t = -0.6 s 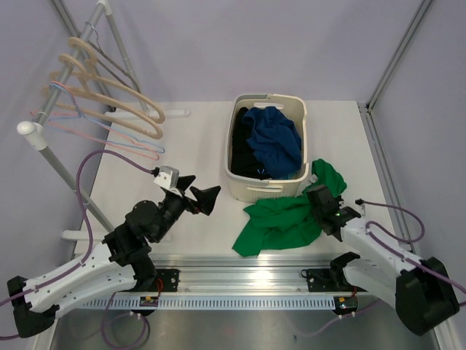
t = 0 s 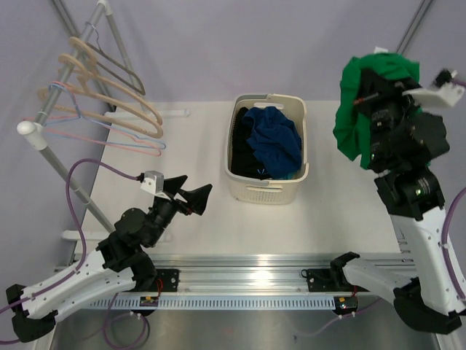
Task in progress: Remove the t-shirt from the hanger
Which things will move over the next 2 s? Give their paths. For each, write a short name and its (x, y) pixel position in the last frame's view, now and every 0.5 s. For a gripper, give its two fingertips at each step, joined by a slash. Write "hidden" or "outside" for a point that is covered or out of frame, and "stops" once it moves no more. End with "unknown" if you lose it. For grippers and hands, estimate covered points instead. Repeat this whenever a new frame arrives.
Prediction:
green t-shirt: (373, 108) (283, 99) (268, 139) (259, 145) (265, 148)
robot's right gripper: (366, 72)/(366, 72) (300, 49)/(300, 49) (270, 102)/(270, 102) (247, 134)/(247, 134) (244, 122)/(265, 129)

